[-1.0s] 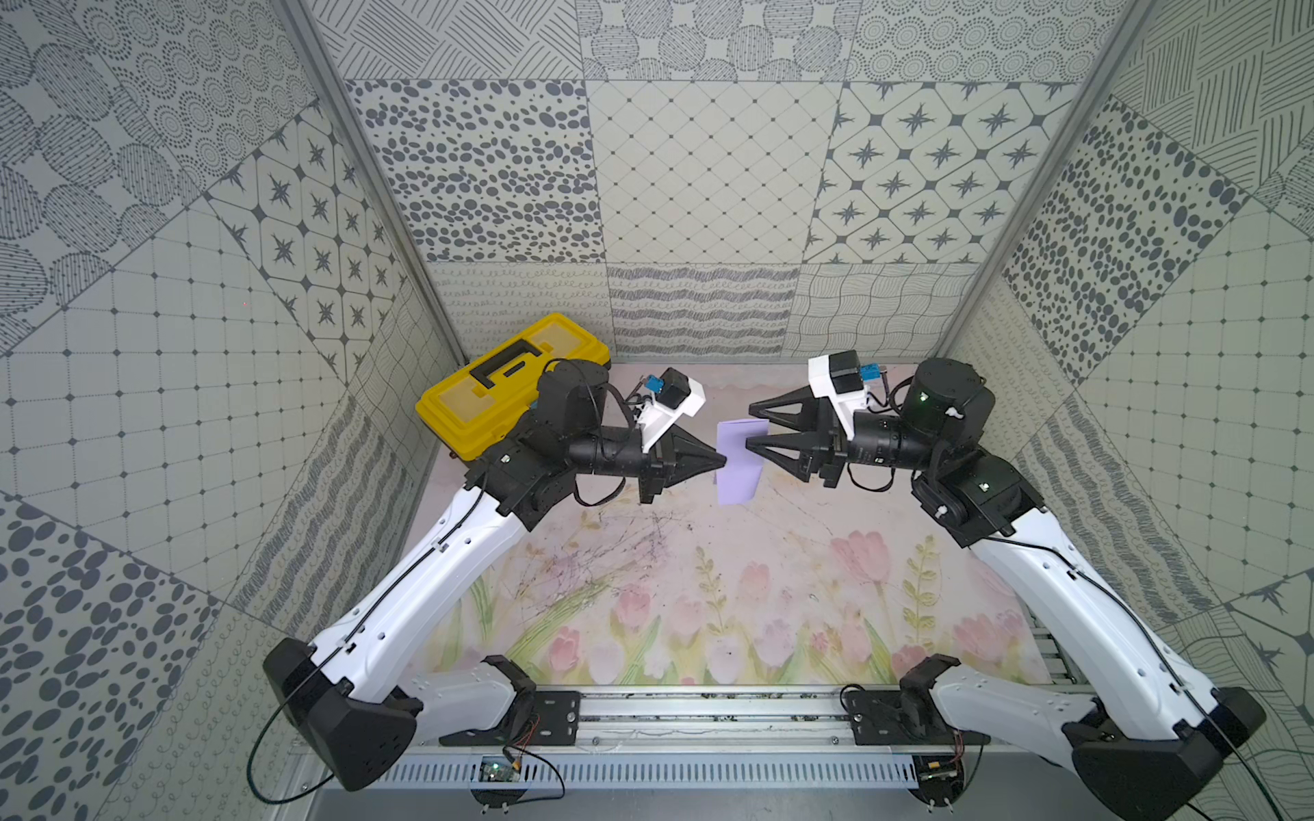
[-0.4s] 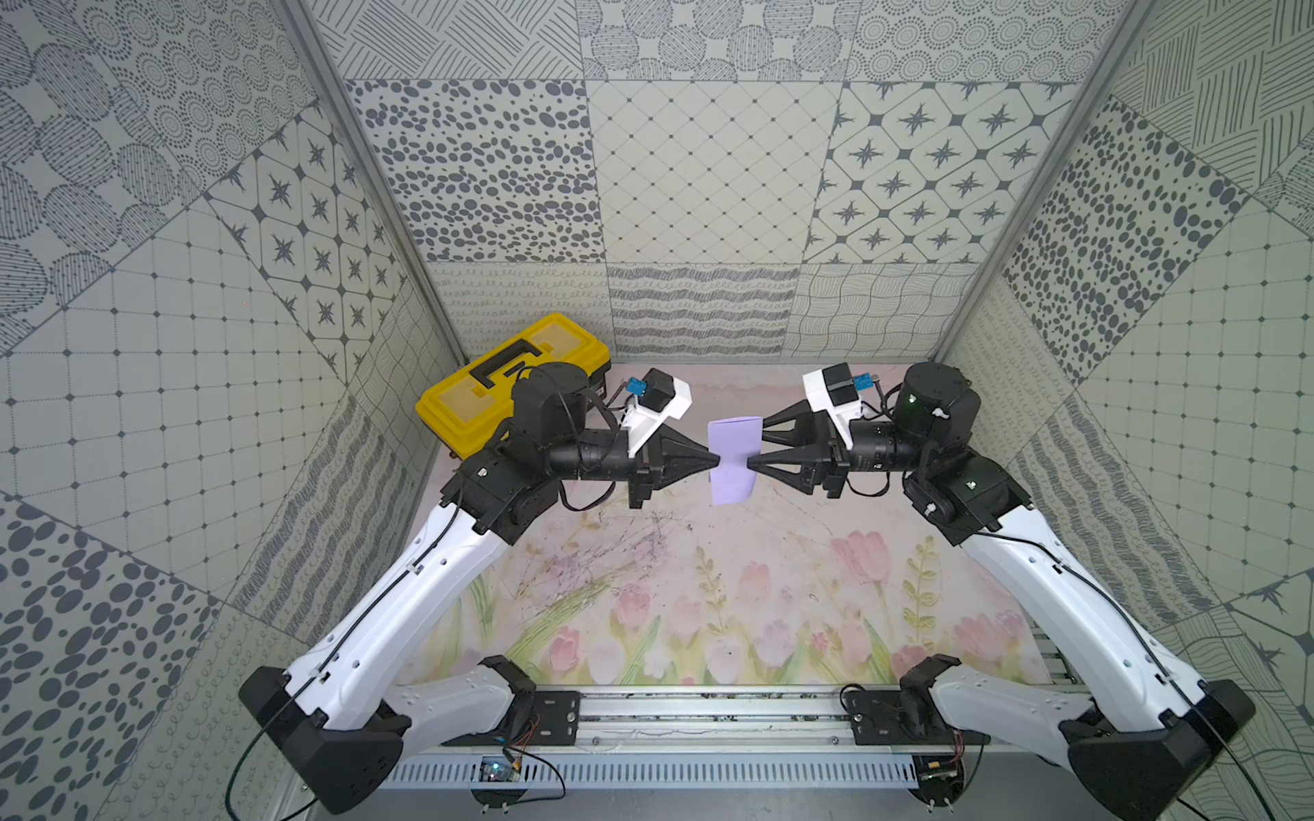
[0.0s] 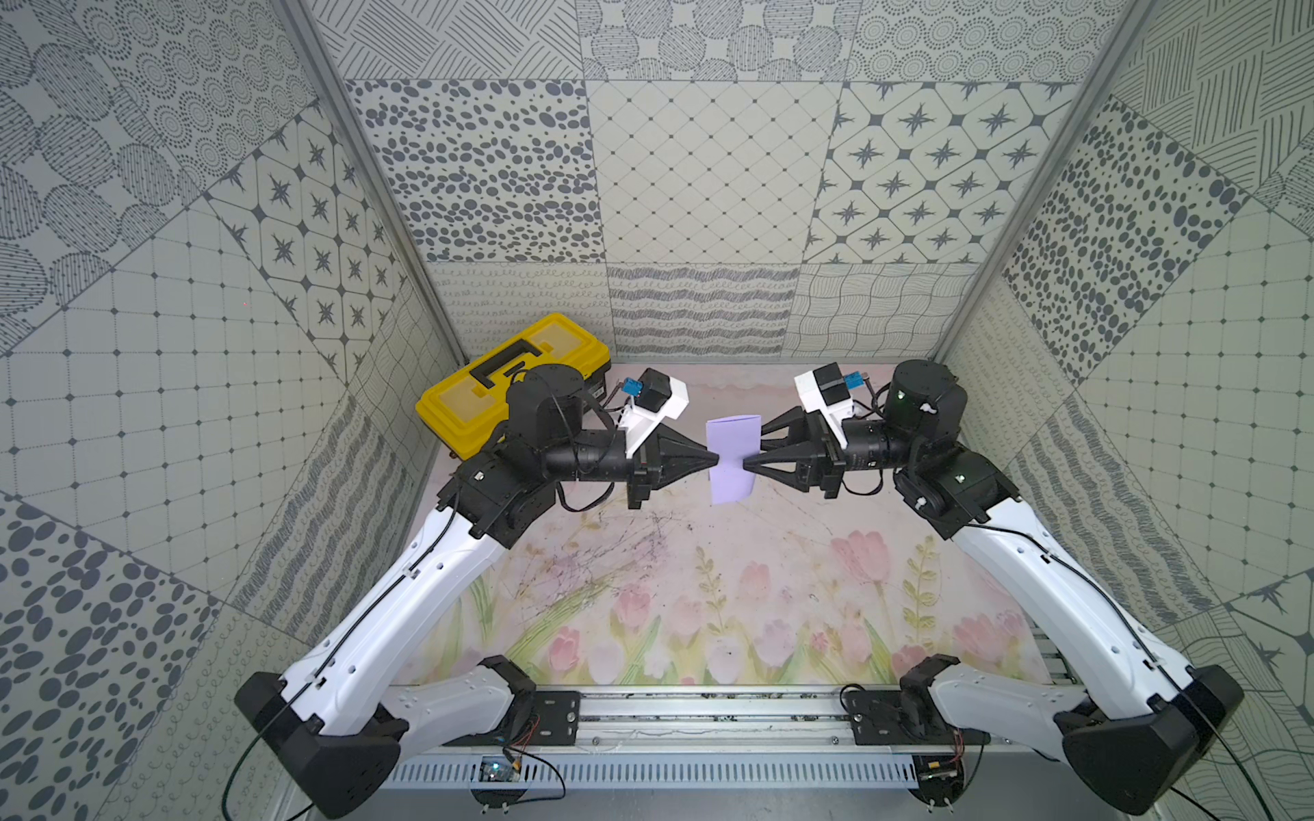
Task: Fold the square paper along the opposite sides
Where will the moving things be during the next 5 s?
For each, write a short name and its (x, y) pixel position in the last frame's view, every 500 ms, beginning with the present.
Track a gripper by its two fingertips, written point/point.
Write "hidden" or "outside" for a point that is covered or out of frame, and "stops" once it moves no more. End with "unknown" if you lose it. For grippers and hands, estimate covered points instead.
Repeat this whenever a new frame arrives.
purple paper: (733, 458) (732, 447) (731, 445) (733, 443) (731, 435) (729, 437) (727, 437) (726, 438) (725, 448) (723, 516) (720, 552)
robot's left gripper: (717, 457)/(717, 458) (716, 455)/(717, 456) (716, 451)/(716, 452) (716, 444)/(716, 445) (714, 443)/(715, 444) (712, 444)/(713, 445) (711, 444)/(711, 445) (710, 446)/(710, 447) (708, 448)/(709, 449) (713, 522)/(713, 522) (710, 560)/(711, 560)
robot's right gripper: (744, 462)/(741, 441) (741, 453)/(741, 449) (739, 460)/(738, 452) (737, 463)/(737, 461) (736, 462)/(736, 460) (736, 463)/(736, 461) (735, 465)/(735, 461) (734, 470)/(734, 461) (741, 495)/(752, 445) (821, 464)/(868, 451) (827, 465)/(875, 459)

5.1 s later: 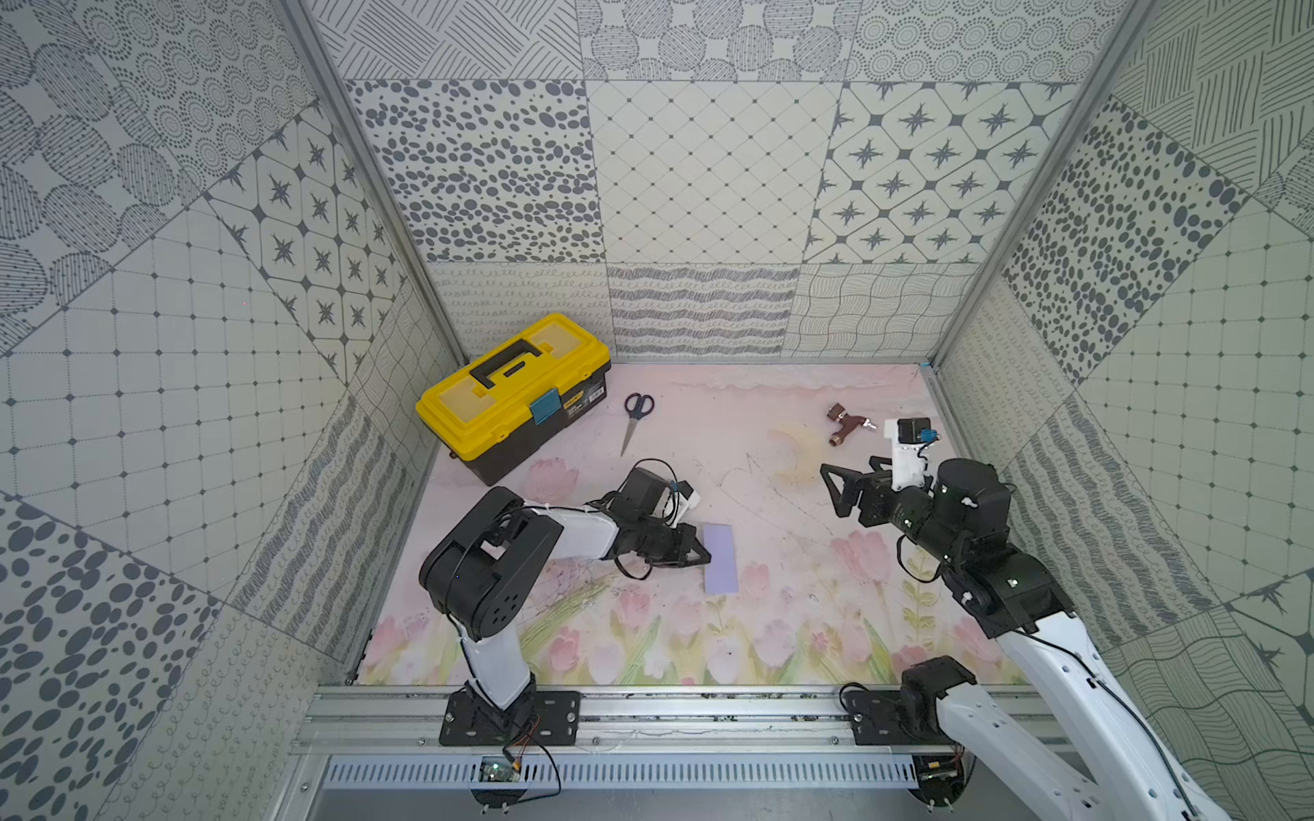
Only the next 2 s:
robot's left gripper: (710, 561)/(711, 561) (689, 546)/(723, 547) (595, 482)/(645, 484) (539, 495)/(585, 495) (539, 483)/(585, 484)
robot's right gripper: (824, 467)/(872, 460) (821, 469)/(867, 461) (850, 438)/(904, 446) (843, 476)/(892, 479) (852, 462)/(900, 468)

